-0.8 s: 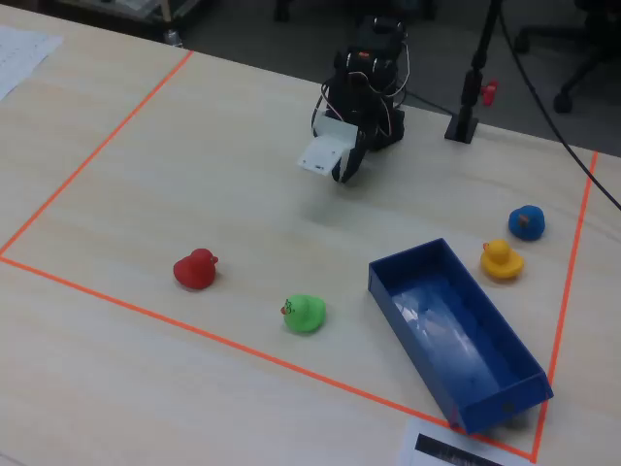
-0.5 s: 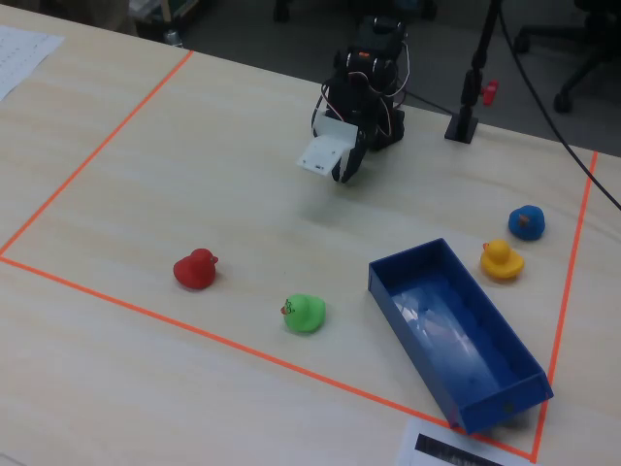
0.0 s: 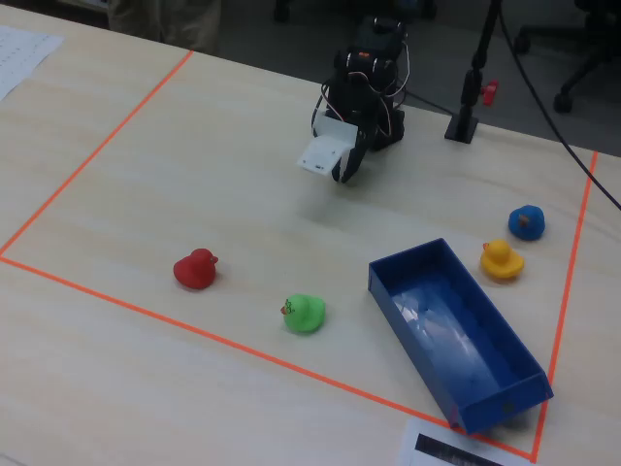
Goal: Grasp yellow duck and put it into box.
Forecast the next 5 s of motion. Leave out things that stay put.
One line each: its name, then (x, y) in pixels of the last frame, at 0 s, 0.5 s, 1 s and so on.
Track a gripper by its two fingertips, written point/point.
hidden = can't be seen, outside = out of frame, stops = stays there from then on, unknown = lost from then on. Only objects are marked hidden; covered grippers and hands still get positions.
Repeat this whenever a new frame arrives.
gripper: (338, 183)/(338, 183) (338, 183)/(338, 183) (338, 183)/(339, 183) (339, 184)/(347, 187) (335, 163)/(374, 179) (409, 133)/(458, 145) (453, 186)/(502, 208) (477, 212)/(530, 228) (497, 219)/(553, 231) (505, 234)/(561, 243) (478, 248)/(534, 256)

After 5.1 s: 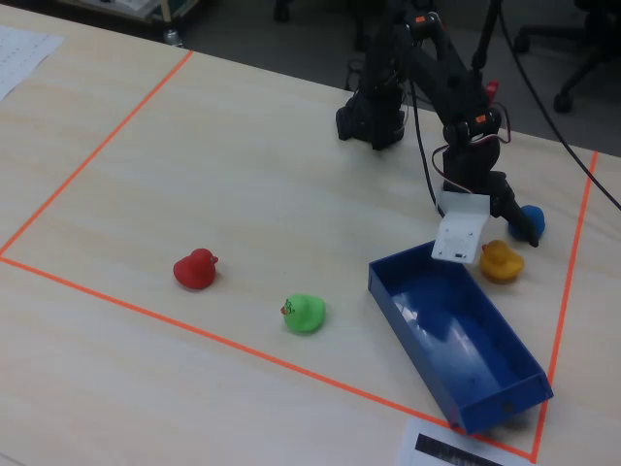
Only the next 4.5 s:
yellow rubber duck: (502, 260) (502, 260) (502, 260) (490, 239) (454, 245) (425, 271) (428, 287) (433, 296) stops
gripper: (476, 249)/(531, 257) (471, 258)/(515, 264) (475, 256)/(511, 261) (476, 252)/(481, 253) (454, 219)/(459, 219) (414, 265)/(418, 266) (404, 257)/(427, 263) (351, 183)/(351, 183) (330, 190)/(330, 190) (329, 180)/(329, 180)

